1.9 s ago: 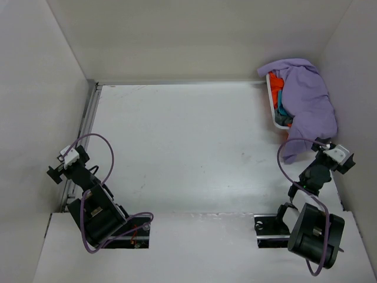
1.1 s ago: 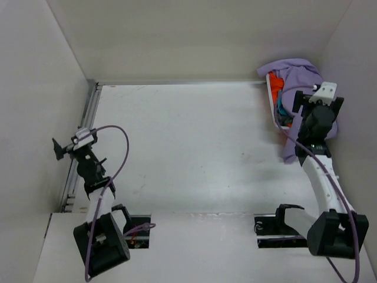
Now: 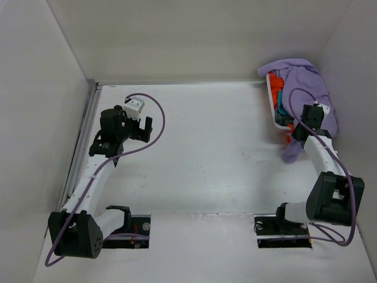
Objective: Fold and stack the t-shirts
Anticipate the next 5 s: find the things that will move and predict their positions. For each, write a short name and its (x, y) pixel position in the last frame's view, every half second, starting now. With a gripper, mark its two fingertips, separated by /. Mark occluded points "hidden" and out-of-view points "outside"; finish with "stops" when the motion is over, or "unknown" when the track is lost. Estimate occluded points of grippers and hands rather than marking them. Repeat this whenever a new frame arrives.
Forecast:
purple t-shirt: (307, 103) (304, 90) (305, 83) (256, 106) (179, 132) (174, 144) (171, 150) stops
white laundry basket of clothes: (293, 100) (289, 103) (286, 103) (287, 104) (287, 104) (287, 104) (288, 104) (294, 106) (298, 107) stops
robot's left gripper: (131, 120)/(152, 129) (133, 121)/(153, 130) (133, 121)/(153, 130) (130, 120)/(151, 129) (97, 108)/(122, 112) (99, 110)/(124, 116) (106, 115)/(129, 122) (106, 116)/(129, 123) (111, 119)/(133, 128) (134, 153)/(149, 169) (147, 173)/(153, 181)
robot's right gripper: (302, 136)/(302, 136) (320, 106)/(320, 106) (331, 84)/(331, 84) outside (223, 17)/(231, 15) (243, 102)/(254, 102) (254, 112)/(266, 112) (266, 122)/(270, 122) (270, 116)/(290, 116) (212, 133)/(232, 127) (189, 173)/(205, 169)

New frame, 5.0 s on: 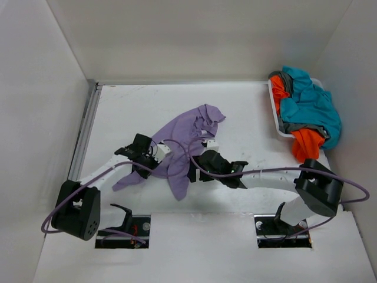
purple t-shirt: (173, 150) (175, 148) (182, 142) (182, 146) (182, 146) (181, 146) (180, 143) (172, 115) (179, 92) (177, 117) (177, 130)
robot's left gripper: (148, 172)/(150, 174) (151, 159)/(153, 161) (126, 125)/(128, 126) (120, 118)/(124, 118) (136, 139)/(146, 148) (145, 160)/(151, 170) (148, 167)/(148, 168) (123, 77)/(125, 78) (126, 106)/(127, 108) (125, 142)/(132, 154) (112, 167)/(115, 180)
robot's right gripper: (188, 174)/(204, 172) (188, 172)/(193, 172) (222, 160)/(222, 160) (244, 161)/(247, 162) (212, 179)/(225, 176) (220, 188)/(234, 188) (226, 185)/(226, 185) (233, 72)/(233, 72) (240, 117)/(240, 117) (228, 148)/(228, 148) (234, 161)/(237, 163)

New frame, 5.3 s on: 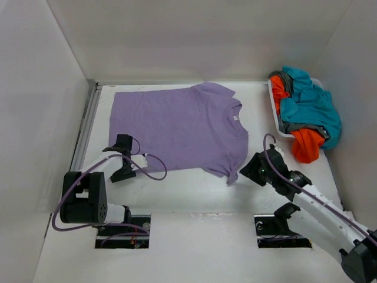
purple t-shirt: (178, 131) (178, 131) (179, 119) (180, 116) (182, 133) (182, 146) (181, 150) stops
robot's left gripper: (109, 164)/(112, 178) (111, 164)/(111, 167) (110, 164)/(111, 165) (99, 100)/(101, 102) (77, 61)/(79, 62) (102, 158)/(103, 159) (100, 166)/(101, 168) (100, 167)/(101, 168) (88, 161)/(96, 168) (87, 157)/(99, 168) (98, 158)/(106, 166)
robot's right gripper: (241, 171)/(248, 175) (232, 173)/(242, 176) (229, 175)/(230, 175) (236, 96)/(236, 96) (265, 66)/(265, 66) (240, 171)/(240, 171) (234, 166)/(234, 166) (233, 161)/(233, 161) (237, 156)/(246, 159) (239, 177)/(249, 181) (246, 189)/(253, 193)

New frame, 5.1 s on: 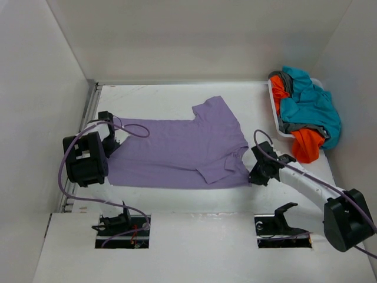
robot's left gripper: (101, 160)/(103, 161) (88, 149)/(100, 157) (89, 148)/(101, 157) (90, 152)/(102, 161) (89, 153)/(101, 161) (89, 153)/(101, 161) (89, 154)/(101, 163) (86, 157)/(99, 166) (88, 155)/(101, 163) (82, 124)/(98, 130) (86, 163)/(98, 172)
robot's right gripper: (251, 181)/(251, 181) (253, 160)/(257, 162) (225, 155)/(230, 155) (222, 160)/(227, 160) (225, 161)/(225, 161) (230, 160)/(230, 160) (245, 163)/(245, 163) (245, 157)/(251, 159) (244, 175)/(251, 179) (233, 121)/(242, 123) (241, 162)/(251, 165)

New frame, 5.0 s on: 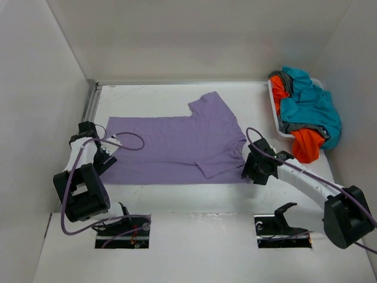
purple t-shirt: (178, 147) (178, 147) (178, 147) (178, 147) (178, 147) (178, 147) (178, 147) (176, 148) (175, 154) (175, 163) (175, 166)
robot's left gripper: (87, 165)/(98, 176) (103, 164)/(105, 178) (100, 175)/(100, 190) (99, 175)/(99, 189) (92, 162)/(98, 175) (93, 176)/(109, 174) (97, 183)/(109, 173) (99, 184)/(106, 176) (104, 179)/(105, 177) (101, 193)/(103, 191) (92, 199)/(99, 194)
robot's right gripper: (243, 177)/(253, 181) (241, 174)/(251, 180) (239, 174)/(249, 180) (238, 174)/(247, 180) (236, 174)/(246, 180) (237, 175)/(247, 180) (235, 174)/(245, 179) (238, 178)/(247, 184) (239, 181)/(240, 181) (246, 191)/(246, 191) (248, 193)/(258, 198)

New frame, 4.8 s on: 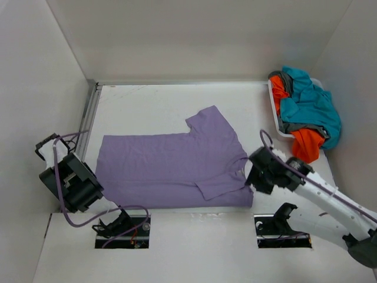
purple t-shirt: (175, 166) (175, 166) (175, 166) (175, 166) (175, 166) (175, 166) (175, 166) (174, 168) (174, 171) (173, 178) (173, 180)
robot's left gripper: (91, 194)/(98, 188) (94, 156)/(103, 148) (90, 151)/(101, 145) (92, 142)/(103, 137) (100, 139)/(111, 134) (105, 138)/(113, 135) (109, 137)/(113, 136) (110, 137)/(112, 137) (103, 134)/(105, 134) (98, 150)/(100, 150) (103, 153)/(105, 154)
robot's right gripper: (245, 181)/(255, 186) (209, 96)/(220, 98) (210, 110)/(217, 111) (212, 115)/(212, 115) (211, 109)/(214, 109) (209, 110)/(220, 110) (216, 111)/(219, 111) (216, 115)/(216, 115) (221, 116)/(221, 116) (229, 152)/(229, 152) (233, 160)/(233, 160)

